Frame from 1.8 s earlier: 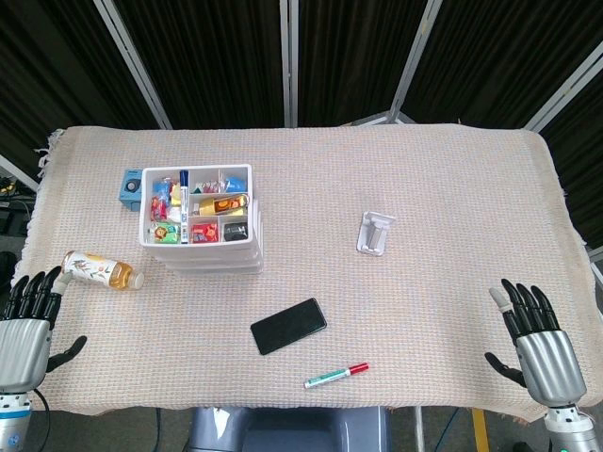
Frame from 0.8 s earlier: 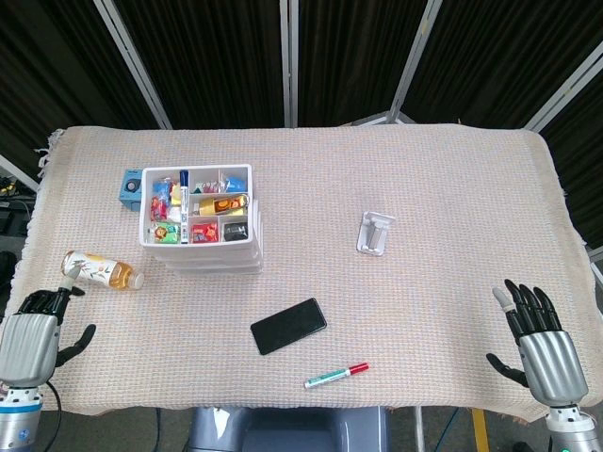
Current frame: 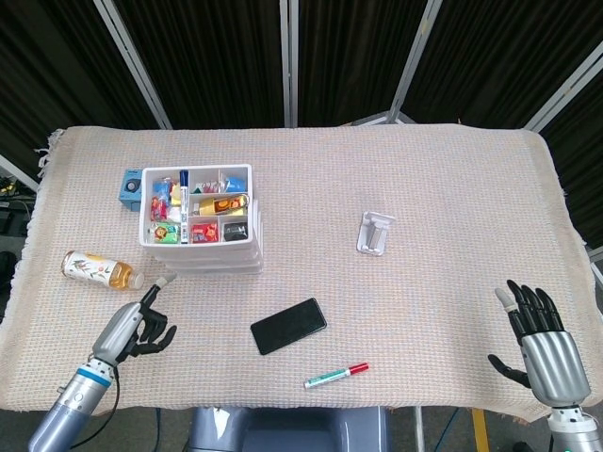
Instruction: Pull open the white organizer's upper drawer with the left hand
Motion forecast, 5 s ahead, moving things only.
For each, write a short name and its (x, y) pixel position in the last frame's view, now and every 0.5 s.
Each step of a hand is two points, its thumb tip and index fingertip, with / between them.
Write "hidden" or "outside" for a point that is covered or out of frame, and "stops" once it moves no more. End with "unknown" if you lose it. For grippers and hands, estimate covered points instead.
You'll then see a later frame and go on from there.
clear plastic drawer: (203, 229) (203, 229) (203, 229) (203, 229) (203, 229) (204, 229) (207, 233) (205, 240) (204, 245) stops
left robot hand: (174, 328)/(173, 276) (195, 317)/(192, 267) (208, 312)/(204, 265) (214, 308)/(209, 261) (218, 305)/(214, 259) (223, 305)/(219, 257) (224, 307)/(222, 263) (216, 315)/(221, 280) (202, 323)/(212, 291) (182, 317)/(189, 279) (166, 308)/(173, 267)

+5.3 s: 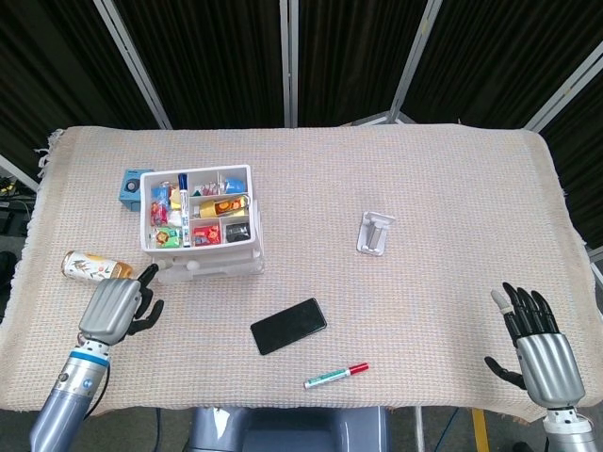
clear plastic drawer: (204, 245) (204, 245) (207, 270) (207, 275) stops
small white ball: (193, 266) (193, 266) (200, 289) (198, 295) (194, 297) (194, 297) (194, 297) hidden hidden hidden hidden
left robot hand: (161, 302)/(170, 265) (169, 300)/(175, 271) (173, 317)/(180, 300) (173, 330)/(181, 314) (167, 322)/(177, 296) (164, 307)/(174, 271) (185, 292)/(198, 270) (196, 292)/(213, 277) (196, 297)/(217, 285) (197, 296)/(217, 285) (193, 301)/(212, 290)
right robot hand: (487, 360)/(494, 293) (486, 360)/(492, 293) (486, 360)/(491, 294) (486, 361)/(492, 294) (486, 361)/(492, 294) (486, 361)/(492, 294) (487, 360)/(494, 293) (489, 359)/(496, 292) (491, 356)/(499, 289) (496, 348)/(506, 282) (499, 347)/(511, 281)

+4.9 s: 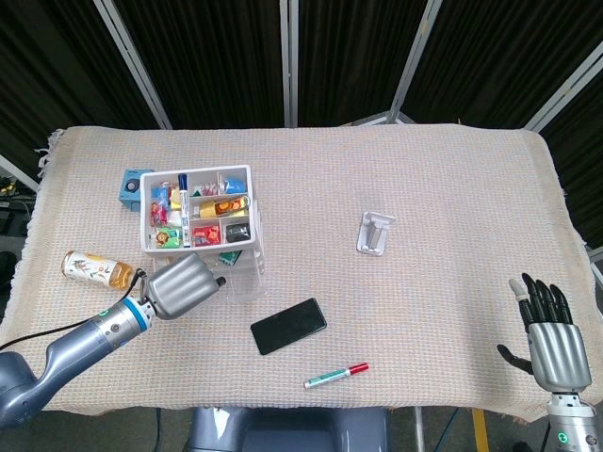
small white ball: hidden hidden hidden hidden hidden hidden hidden (163, 280) (122, 292) (124, 312) (129, 306)
left robot hand: (195, 300)/(214, 290) (186, 302)/(203, 291) (189, 300)/(207, 289) (193, 301)/(212, 290) (193, 302)/(208, 291) (191, 301)/(206, 290) (183, 294)/(198, 282) (156, 287)/(171, 272) (117, 300)/(125, 283) (121, 320)/(124, 303) (122, 318)/(122, 298)

